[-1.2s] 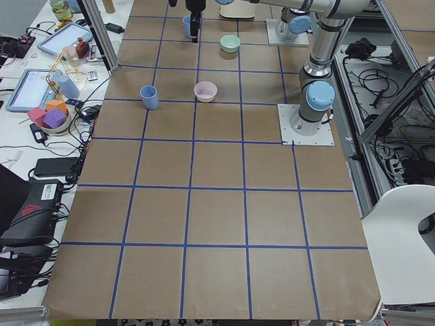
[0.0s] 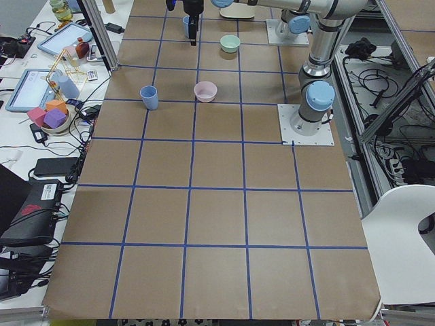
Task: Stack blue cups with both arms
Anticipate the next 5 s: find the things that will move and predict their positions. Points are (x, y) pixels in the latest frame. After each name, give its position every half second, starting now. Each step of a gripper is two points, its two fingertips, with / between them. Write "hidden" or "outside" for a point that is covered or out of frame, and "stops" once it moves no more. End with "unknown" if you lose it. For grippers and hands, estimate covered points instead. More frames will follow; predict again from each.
blue cup: (150, 98) (150, 98) (150, 98) (150, 98) (155, 84) (162, 72) (173, 65) (184, 60) stops
blue cup: (190, 27) (190, 27) (190, 27) (190, 27) hidden hidden hidden (189, 26) (187, 23) (184, 19) (183, 27)
right gripper: (193, 46)/(193, 43) (178, 61)/(179, 59) (163, 77)/(164, 74) (148, 93)/(150, 90) (153, 78)/(154, 75) (161, 64)/(162, 62) (172, 59)/(173, 56) (183, 53)/(183, 50) (190, 45)/(191, 42) (198, 36)/(198, 34) (199, 41)/(199, 39)

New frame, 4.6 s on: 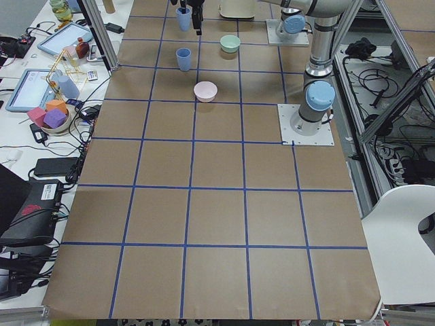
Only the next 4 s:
blue cup: (184, 19) (183, 28) (182, 36) (182, 43) (182, 46) (183, 50) stops
right gripper: (199, 35)/(199, 33) (199, 42)/(199, 40) (199, 46)/(199, 44) (198, 48)/(198, 46) (196, 49)/(196, 47) (195, 50)/(195, 48) (194, 51)/(194, 49) (193, 54)/(193, 52) (193, 56)/(193, 54)
left gripper: (184, 13)/(184, 10) (184, 22)/(184, 19) (183, 29)/(183, 26) (183, 36)/(183, 33) outside outside outside outside outside

